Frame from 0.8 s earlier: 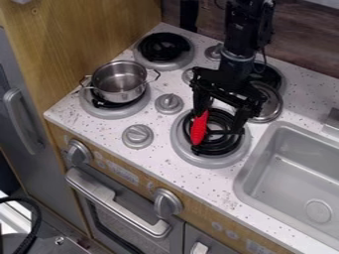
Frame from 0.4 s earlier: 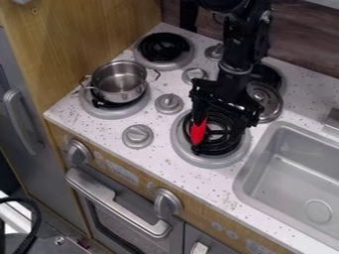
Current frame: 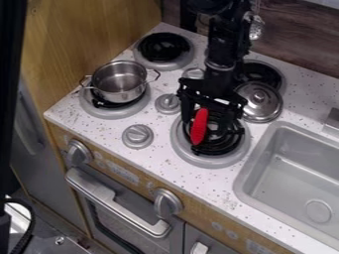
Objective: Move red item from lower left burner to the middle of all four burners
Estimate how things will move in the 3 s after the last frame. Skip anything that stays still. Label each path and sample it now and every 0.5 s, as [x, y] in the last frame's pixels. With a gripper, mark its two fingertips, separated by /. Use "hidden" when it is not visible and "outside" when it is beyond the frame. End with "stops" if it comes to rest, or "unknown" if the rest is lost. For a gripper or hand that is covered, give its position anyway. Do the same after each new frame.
red ridged toy food: [199, 126] [199, 126] [199, 126] [197, 127] [200, 93] [184, 80] [169, 84]
black robot gripper: [186, 122]/[221, 134] [184, 123]/[218, 134] [188, 129]/[211, 134] [188, 131]/[205, 135] [191, 95]/[208, 100] [176, 83]/[191, 88] [161, 87]/[176, 91]

